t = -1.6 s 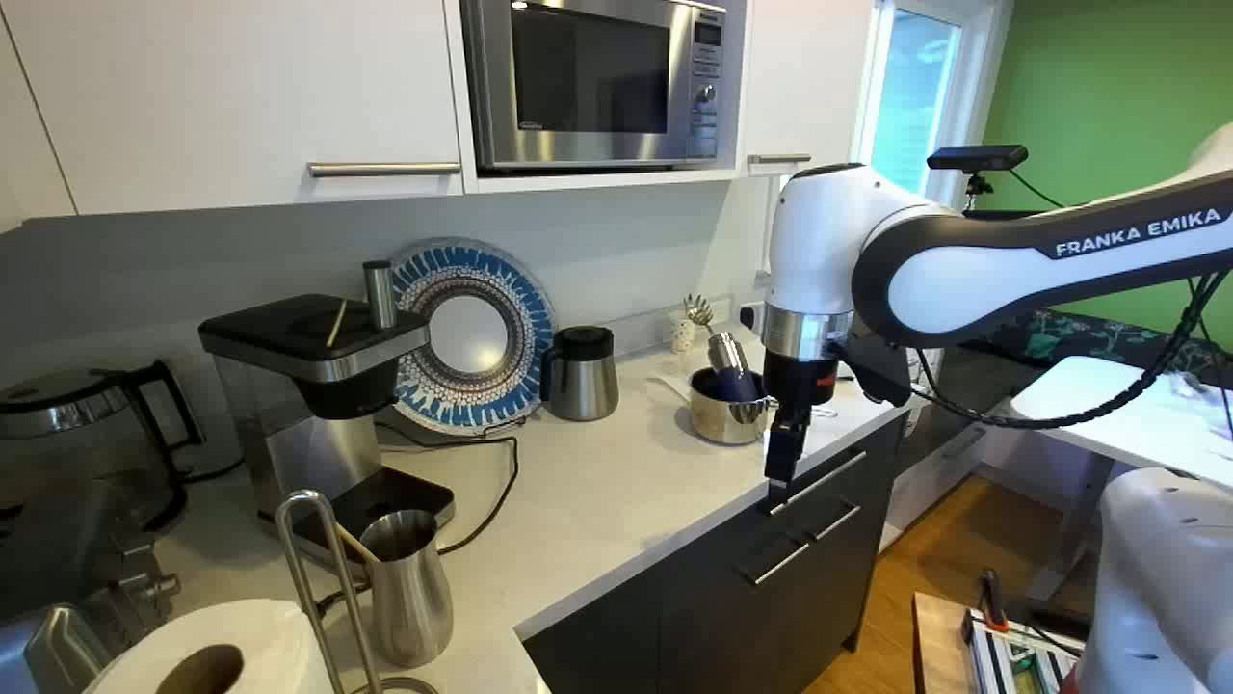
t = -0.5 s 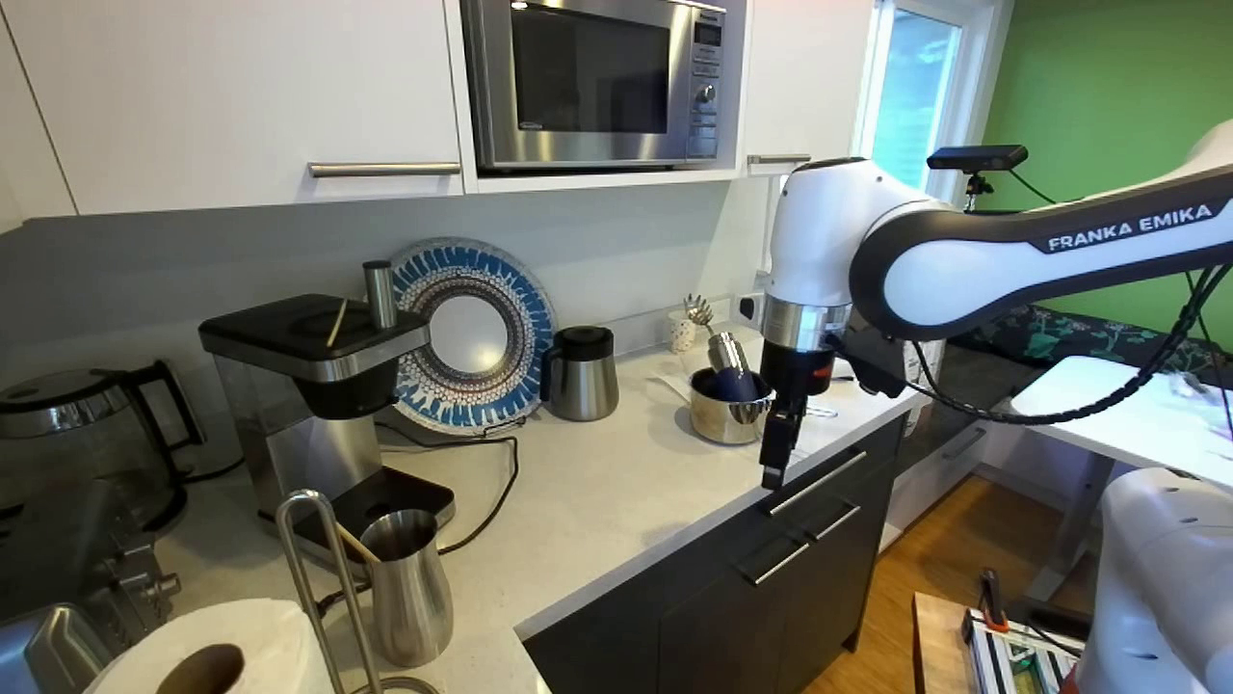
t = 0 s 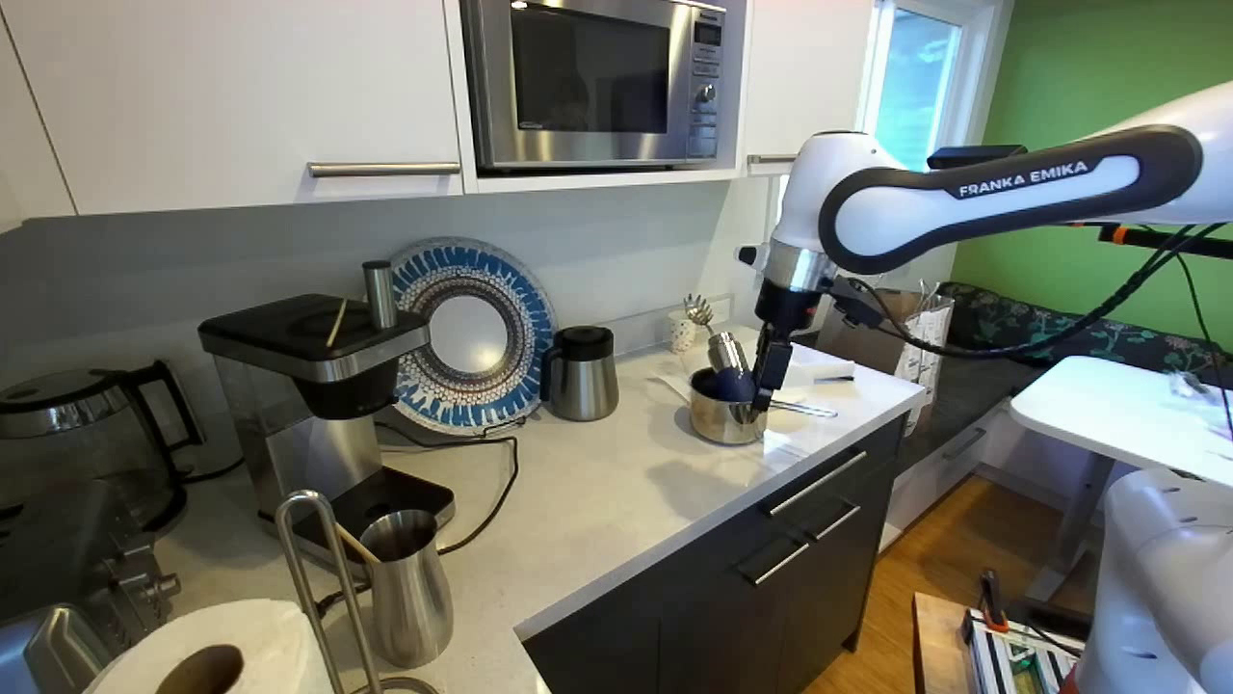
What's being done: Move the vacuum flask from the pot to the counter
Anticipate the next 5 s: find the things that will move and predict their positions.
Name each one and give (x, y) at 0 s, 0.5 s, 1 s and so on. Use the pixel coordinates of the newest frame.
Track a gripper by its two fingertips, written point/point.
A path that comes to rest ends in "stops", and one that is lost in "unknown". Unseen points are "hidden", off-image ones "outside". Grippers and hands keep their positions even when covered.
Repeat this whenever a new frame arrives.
gripper: (758, 383)/(759, 410) (752, 335)/(761, 362) (741, 323)/(744, 352) (754, 327)/(753, 353) (775, 336)/(761, 357) (772, 334)/(754, 355) (760, 347)/(729, 363) (751, 362)/(715, 373) stops

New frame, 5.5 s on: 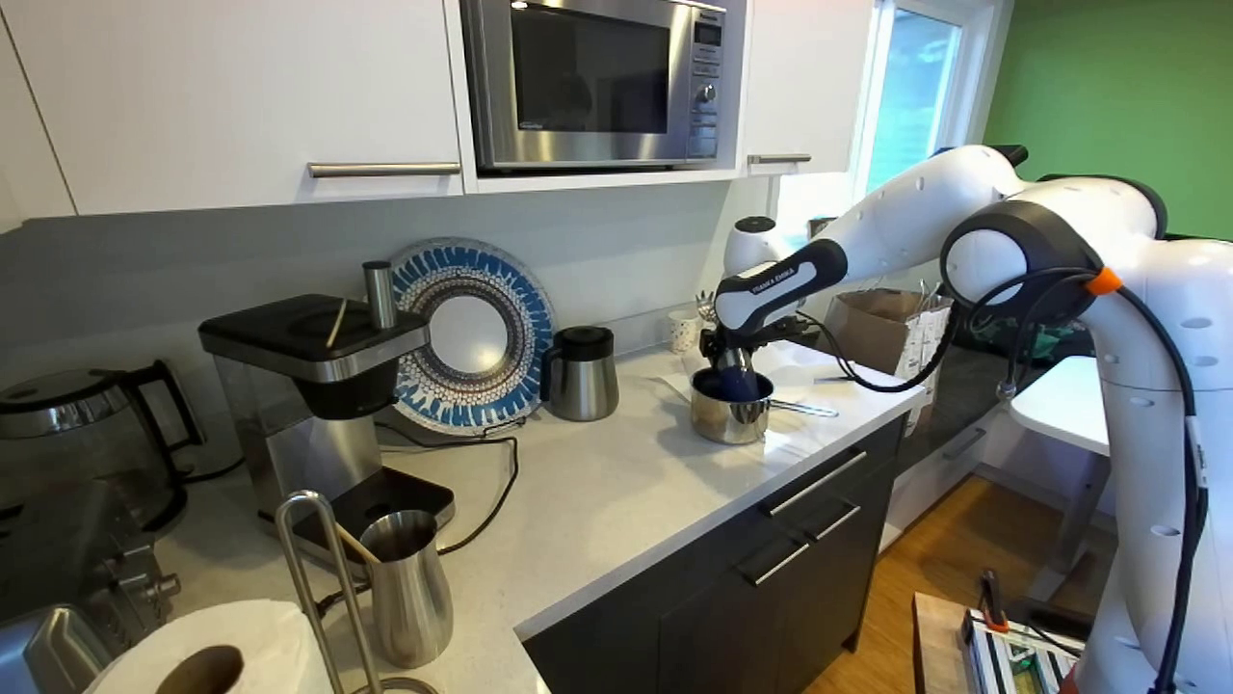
blue and steel vacuum flask: (738, 380) (744, 371) (745, 356) (738, 348) (721, 341) (703, 336) (684, 341) (665, 346) (651, 348) (643, 351) (624, 373)
metal pasta spoon: (722, 341) (731, 326) (737, 311) (736, 301) (719, 291) (701, 283) (682, 283) (663, 283) (648, 281) (637, 279) (614, 298)
gripper: (746, 359)/(715, 366) (754, 344)/(722, 348) (758, 333)/(725, 334) (756, 322)/(722, 319) (735, 310)/(703, 306) (712, 313)/(681, 309) (699, 316)/(668, 314) (672, 315)/(641, 314) (664, 317)/(632, 321) (648, 316)/(616, 324) (626, 330)/(594, 342)

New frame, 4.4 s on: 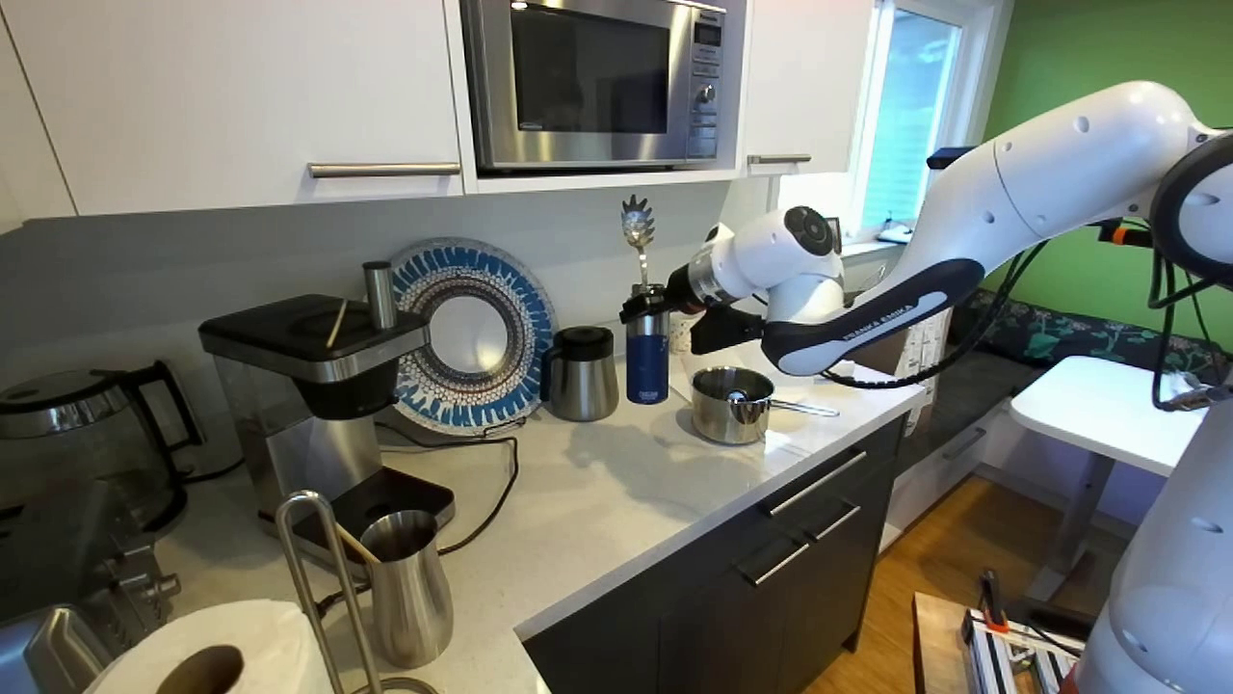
blue and steel vacuum flask: (647, 347) (628, 368) (608, 390) (601, 418) (599, 417) (597, 422) (593, 431) (591, 435) stops
metal pasta spoon: (642, 276) (619, 294) (596, 313) (586, 345) (586, 344) (585, 351) (582, 359) stops
gripper: (653, 313)/(622, 320) (629, 329)/(598, 340) (613, 345)/(581, 359) (606, 380)/(574, 395) (606, 379)/(573, 394) (604, 384)/(572, 399) (599, 395)/(567, 410) (598, 400)/(566, 416) (597, 390)/(559, 408) (615, 402)/(584, 426) (670, 434)/(649, 462)

